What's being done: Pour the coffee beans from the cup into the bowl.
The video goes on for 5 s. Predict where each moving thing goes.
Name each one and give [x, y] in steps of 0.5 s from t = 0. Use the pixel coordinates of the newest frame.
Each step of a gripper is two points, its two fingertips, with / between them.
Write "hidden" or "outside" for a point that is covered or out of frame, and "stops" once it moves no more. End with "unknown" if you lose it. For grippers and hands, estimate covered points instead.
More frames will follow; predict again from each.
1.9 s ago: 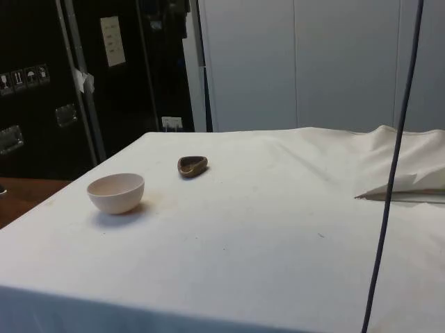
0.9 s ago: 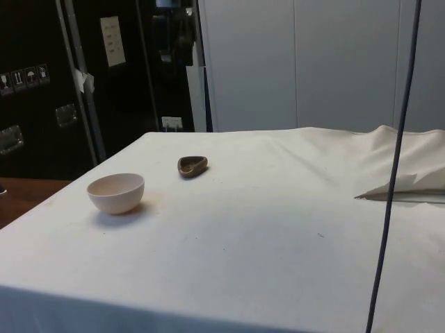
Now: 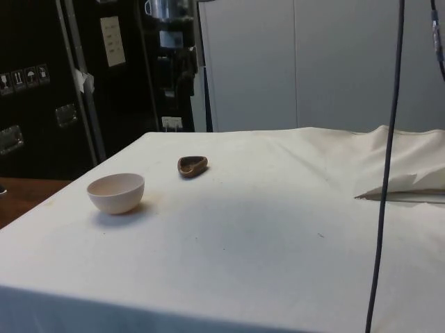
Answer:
black gripper: [171, 108]/[187, 94] [176, 112]/[193, 99] [177, 114]/[192, 101] [179, 116]/[191, 104] [180, 124]/[192, 113] [184, 132]/[195, 122] [187, 140]/[199, 131] [189, 146]/[200, 138] [190, 152]/[201, 144] [191, 156]/[202, 147] [192, 158]/[202, 148]

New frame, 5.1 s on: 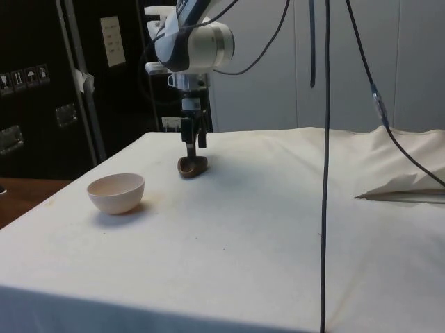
small brown cup: [192, 166] [192, 166] [192, 166] [192, 166] [192, 166] [192, 166] [192, 166] [195, 163] [195, 163] [191, 152] [184, 142]
black gripper: [192, 159]/[202, 148] [193, 160]/[203, 149] [193, 161]/[204, 151] [193, 162]/[204, 151] [193, 162]/[204, 152] [193, 162]/[204, 152] [195, 162]/[202, 155] [197, 159]/[200, 156] [197, 159]/[200, 156] [194, 149]/[196, 146] [188, 138]/[190, 135]

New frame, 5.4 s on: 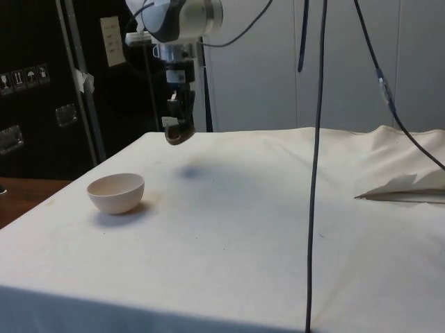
small brown cup: [179, 134] [173, 124] [168, 119] [161, 114] [154, 113] [145, 114] [137, 118] [131, 122] [125, 127] [124, 127] [122, 130]
black gripper: [183, 130]/[185, 127] [176, 120]/[178, 117] [170, 115]/[173, 112] [164, 109]/[167, 106] [157, 108]/[160, 105] [149, 108]/[151, 105] [140, 111]/[143, 108] [134, 115]/[137, 112] [129, 118]/[132, 116] [128, 119]/[130, 116] [126, 121]/[128, 119]

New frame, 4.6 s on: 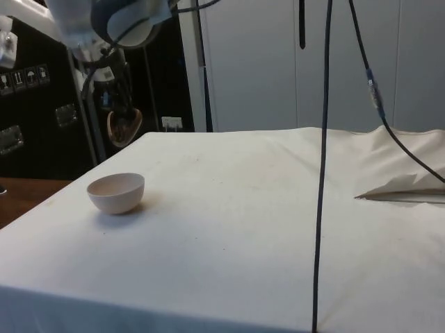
small brown cup: [124, 127] [122, 130] [119, 134] [118, 137] [119, 141] [118, 143] [117, 144] [116, 144] hidden hidden hidden
black gripper: [127, 119]/[130, 117] [125, 122]/[128, 119] [123, 125]/[126, 122] [121, 128]/[124, 125] [120, 131]/[123, 128] [120, 133]/[123, 130] [120, 133]/[123, 131] [119, 134]/[122, 131] [118, 135]/[121, 133] [118, 137]/[120, 135] [117, 140]/[120, 137]

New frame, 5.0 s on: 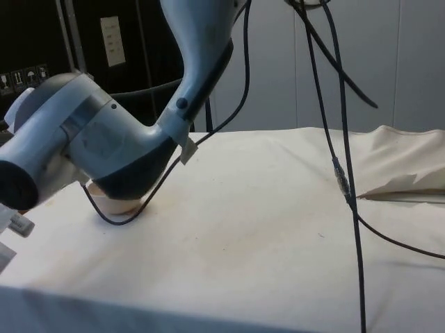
small brown cup: hidden hidden hidden hidden hidden hidden hidden hidden [112, 90] [116, 81] [122, 75]
black gripper: [117, 140]/[120, 137] [116, 142]/[119, 139] [116, 141]/[119, 138] [115, 136]/[118, 133] [113, 124]/[116, 122] [112, 115]/[115, 112] [111, 105]/[114, 102] [112, 92]/[115, 89] [114, 78]/[117, 75] [118, 69]/[121, 66] [124, 62]/[127, 60]

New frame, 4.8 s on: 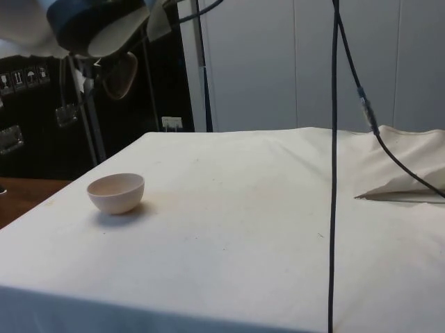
small brown cup: [120, 76] [125, 73] [131, 77] [134, 86] [135, 91] [135, 93] [135, 94] [140, 94] [147, 93] [157, 92] [164, 96]
black gripper: [122, 63]/[124, 60] [127, 61]/[130, 59] [133, 65]/[136, 62] [137, 74]/[140, 72] [138, 80]/[140, 77] [138, 83]/[140, 80] [138, 84]/[140, 82] [142, 85]/[144, 82] [149, 84]/[151, 82] [159, 83]/[161, 80] [165, 89]/[168, 86]

